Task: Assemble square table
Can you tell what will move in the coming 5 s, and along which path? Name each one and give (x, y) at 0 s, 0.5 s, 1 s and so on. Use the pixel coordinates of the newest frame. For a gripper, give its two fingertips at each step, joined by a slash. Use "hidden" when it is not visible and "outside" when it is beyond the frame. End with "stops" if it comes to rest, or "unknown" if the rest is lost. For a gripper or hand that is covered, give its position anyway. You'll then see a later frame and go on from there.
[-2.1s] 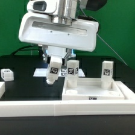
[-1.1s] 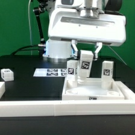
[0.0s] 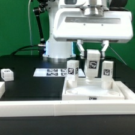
white table leg: (92, 65) (104, 68) (112, 70) (115, 72) (117, 74) (117, 76) (116, 77) (116, 79) (117, 80) (118, 80) (118, 80)
gripper: (88, 58)/(99, 58) (106, 60)/(118, 60) (104, 62)/(115, 62) (111, 64)/(122, 64) (113, 65)/(124, 65) (112, 68)/(123, 68) (111, 69)/(122, 69) (111, 73)/(122, 73) (114, 74)/(124, 74) (109, 74)/(129, 74) (106, 72)/(130, 72)

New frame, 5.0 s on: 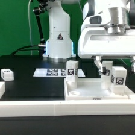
gripper: (106, 72)/(130, 72) (106, 66)/(130, 66) (105, 67)/(129, 67) (106, 67)/(130, 67) (105, 71)/(130, 70) (105, 73)/(129, 72) (112, 73)/(123, 72) (112, 72)/(123, 73) (114, 72)/(124, 74) (114, 72)/(122, 74) (115, 72)/(123, 75)

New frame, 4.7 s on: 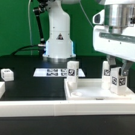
gripper: (115, 72)/(122, 74) (112, 71)/(128, 76) (109, 72)/(133, 76) (109, 73)/(134, 75) (108, 75)/(132, 74) (114, 74)/(128, 73) (115, 74)/(126, 74) (114, 74)/(126, 75) (116, 74)/(125, 76) (117, 74)/(123, 76) (119, 74)/(123, 77)

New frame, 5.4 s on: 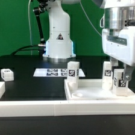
gripper: (116, 73)/(126, 78) (114, 73)/(133, 78) (111, 74)/outside (110, 75)/outside (110, 76)/(134, 75) (115, 76)/(126, 76) (115, 75)/(126, 76) (116, 75)/(126, 77) (117, 75)/(124, 78) (119, 75)/(122, 78) (116, 73)/(126, 79)

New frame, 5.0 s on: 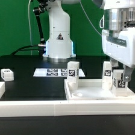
gripper: (116, 73)/(126, 79) (113, 74)/(132, 79) (111, 75)/outside (112, 76)/outside (110, 77)/outside (116, 76)/(128, 76) (115, 76)/(127, 77) (116, 76)/(125, 78) (118, 76)/(125, 78) (119, 75)/(124, 78) (116, 73)/(131, 79)

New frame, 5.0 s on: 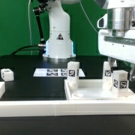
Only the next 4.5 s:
gripper: (116, 73)/(131, 79) (113, 74)/(134, 78) (110, 75)/outside (109, 76)/outside (109, 76)/(133, 76) (116, 76)/(126, 76) (115, 76)/(127, 76) (115, 75)/(126, 77) (117, 75)/(125, 77) (118, 74)/(122, 77)

